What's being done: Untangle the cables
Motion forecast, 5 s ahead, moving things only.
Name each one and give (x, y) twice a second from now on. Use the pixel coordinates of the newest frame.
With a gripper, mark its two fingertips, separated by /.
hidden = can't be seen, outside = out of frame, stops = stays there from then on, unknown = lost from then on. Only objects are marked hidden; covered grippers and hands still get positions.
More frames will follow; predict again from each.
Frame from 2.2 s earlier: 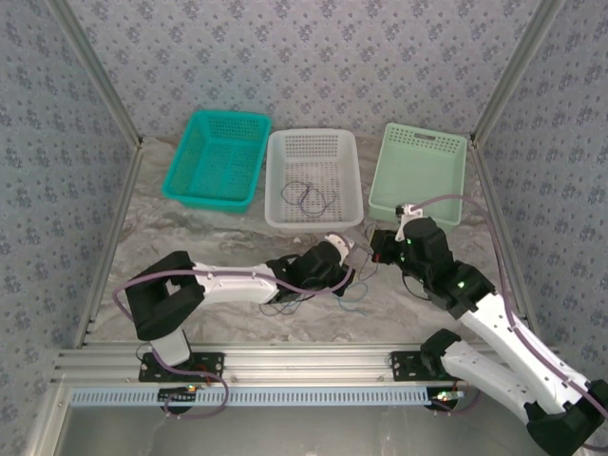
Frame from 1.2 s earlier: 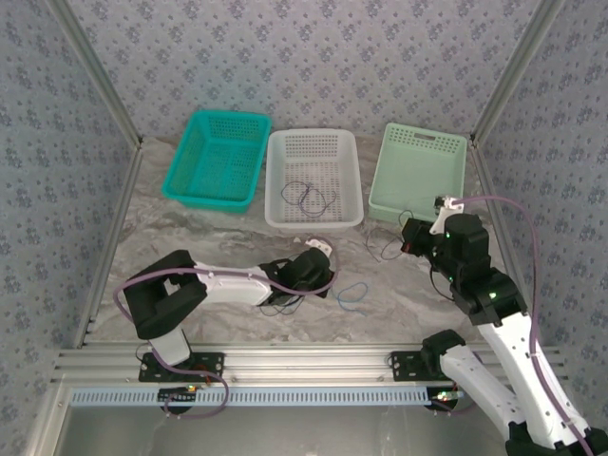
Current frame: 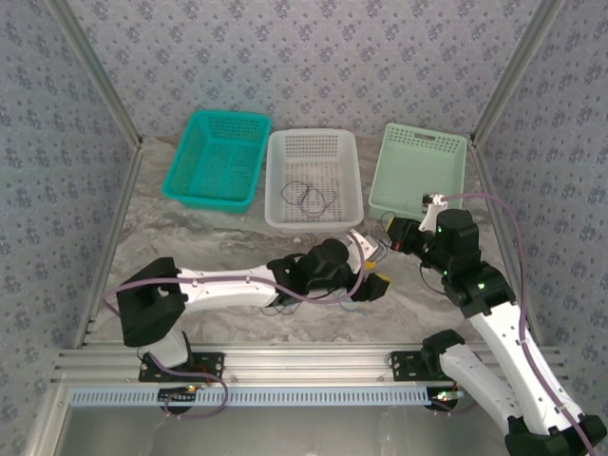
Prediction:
purple cable: (377, 244) (376, 248) (380, 251) (383, 253) (376, 252) (373, 252) (372, 249) (374, 236) (365, 227) (348, 214) (318, 194)
robot's left gripper: (374, 265)/(389, 281) (370, 272)/(370, 272) (337, 265)/(338, 266) (359, 272)/(372, 284) (336, 262)/(355, 279) (333, 253)/(350, 269) (353, 258)/(367, 272) (350, 267)/(350, 267) (328, 273)/(328, 273) (292, 241)/(292, 241) (294, 186)/(294, 186)
robot's right gripper: (390, 222)/(390, 222) (386, 224)/(386, 225) (393, 233)/(393, 233) (393, 228)/(393, 229) (388, 228)/(389, 228) (385, 228)/(386, 229) (383, 228)/(384, 229) (395, 209)/(395, 209) (403, 195)/(404, 196) (403, 207)/(403, 207) (352, 199)/(352, 198)

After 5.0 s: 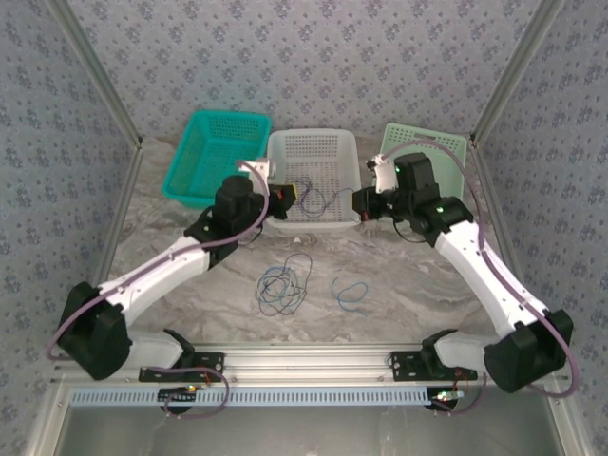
purple cable: (318, 194) (315, 171) (313, 181) (311, 191) (309, 197) stops
blue cable: (350, 295) (350, 295) (350, 295) (350, 295) (350, 295) (350, 295) (350, 295) (350, 295) (348, 293) (343, 287) (339, 281)
robot's left gripper: (294, 187)/(294, 187) (304, 150)/(304, 150) (297, 170)/(313, 169) (290, 171)/(320, 177) (273, 214)/(303, 224) (279, 255)/(308, 266) (280, 261)/(310, 273) (279, 261)/(309, 272) (272, 258)/(303, 268) (279, 257)/(308, 268) (302, 257)/(327, 273)
robot's right gripper: (352, 199)/(353, 199) (336, 178)/(337, 178) (330, 184)/(345, 184) (331, 178)/(357, 176) (347, 207)/(374, 204) (359, 253)/(383, 254) (357, 270)/(376, 273) (359, 288)/(374, 290) (366, 285)/(366, 286) (362, 266)/(363, 266) (349, 266)/(350, 265)

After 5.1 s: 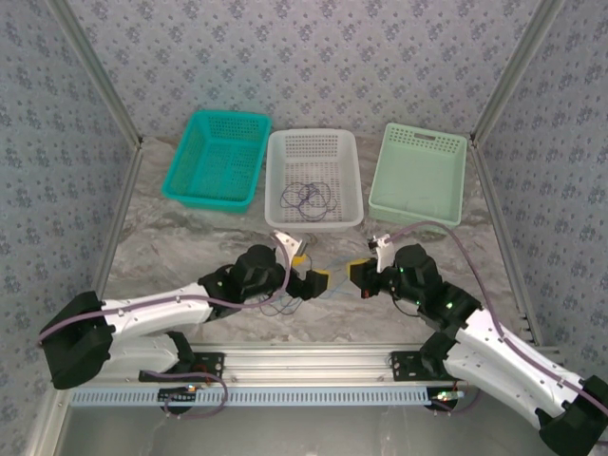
blue cable: (338, 279) (333, 284) (335, 283) (334, 277) (332, 273) (334, 278) (333, 280) (328, 276) (323, 273) (321, 275) (322, 279)
robot's left gripper: (306, 257)/(329, 273) (324, 262)/(333, 270) (320, 268)/(329, 276) (320, 267)/(328, 274) (321, 266)/(327, 271) (299, 267)/(304, 271) (298, 263)/(314, 276) (308, 264)/(322, 279) (312, 269)/(318, 274) (306, 269)/(306, 269) (296, 262)/(296, 262)
robot's right gripper: (347, 267)/(347, 266) (343, 269)/(344, 269) (351, 267)/(351, 266) (349, 261)/(350, 261) (347, 257)/(347, 257) (352, 266)/(353, 266) (345, 264)/(346, 263) (339, 258)/(340, 258) (337, 258)/(338, 257) (341, 270)/(341, 269) (337, 264)/(337, 264)

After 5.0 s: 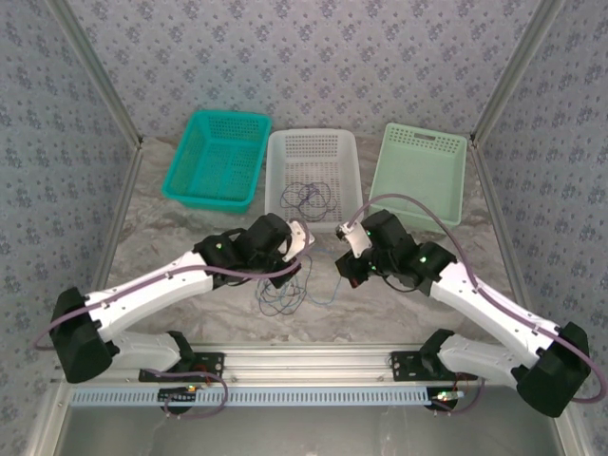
blue cable: (322, 279) hidden hidden (215, 175) (238, 177) stops
white cable: (285, 285) (285, 285) (285, 285) (285, 285) (285, 285) (285, 285) (285, 285) (284, 281) (291, 259) (308, 237) (316, 229)
tangled blue and black cables: (283, 287) (283, 287) (283, 287) (283, 287) (283, 287) (283, 287) (283, 287) (283, 287) (283, 290) (288, 293) (294, 294)
robot's left gripper: (296, 262)/(296, 262) (277, 252)/(277, 252) (226, 171)/(226, 171) (208, 167)/(208, 167) (201, 181)/(227, 172) (199, 189)/(230, 180) (200, 233)/(230, 225) (201, 240)/(230, 232) (216, 245)/(246, 241) (237, 242)/(266, 245) (273, 250)/(298, 264)
robot's right gripper: (337, 265)/(337, 264) (327, 268)/(344, 254) (334, 258)/(356, 245) (336, 262)/(358, 252) (337, 266)/(360, 257) (307, 289)/(326, 279) (282, 290)/(300, 283) (281, 279)/(282, 279) (291, 256)/(292, 255) (315, 240)/(316, 240) (319, 231)/(319, 230)

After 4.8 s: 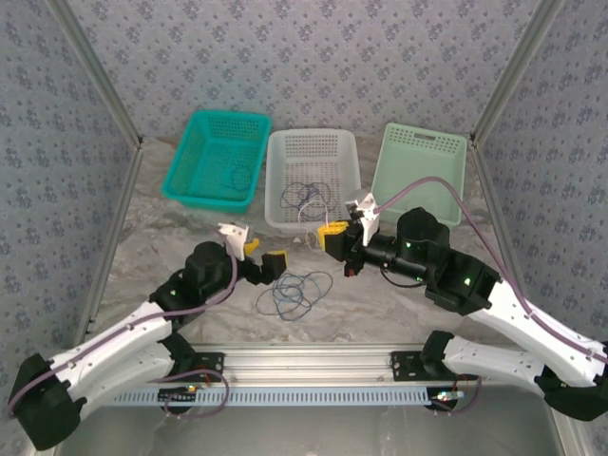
white cable: (313, 226) (319, 234) (330, 244) (316, 258) (314, 264) (313, 258) (311, 251) (309, 245) (310, 244) (311, 244) (319, 238)
robot's left gripper: (259, 242)/(285, 252) (280, 250)/(306, 266) (261, 229)/(289, 245) (274, 220)/(301, 241) (301, 230)/(318, 254) (303, 233)/(318, 249) (296, 238)/(302, 243) (277, 234)/(280, 236) stops
robot's right gripper: (319, 232)/(319, 232) (324, 229)/(324, 229) (328, 237)/(329, 236) (316, 258)/(317, 258) (314, 267)/(314, 266) (318, 265)/(318, 264) (328, 258)/(328, 258) (338, 276)/(338, 275) (344, 274)/(345, 274) stops

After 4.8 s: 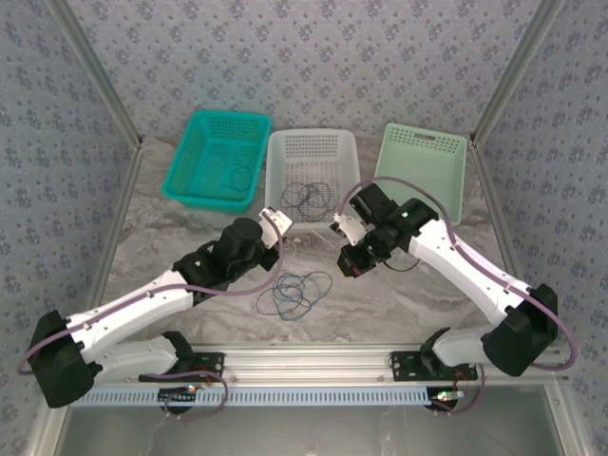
white cable: (312, 243) (331, 231) (350, 218) (382, 179) (417, 180) (418, 190) (417, 193) stops
robot's left gripper: (279, 229)/(282, 232) (275, 228)/(282, 234) (266, 223)/(284, 237) (261, 229)/(281, 243) (259, 234)/(279, 248) (257, 237)/(277, 250) (253, 239)/(276, 253) (246, 236)/(278, 253) (229, 241)/(264, 250) (213, 251)/(248, 255) (204, 258)/(240, 257)
robot's right gripper: (342, 271)/(343, 271) (340, 270)/(340, 270) (349, 228)/(350, 228) (399, 147)/(400, 147) (426, 138)/(427, 138) (418, 171)/(419, 171) (408, 167)/(430, 179) (401, 155)/(430, 167) (365, 165)/(396, 162) (322, 223)/(349, 209) (307, 248)/(332, 236)

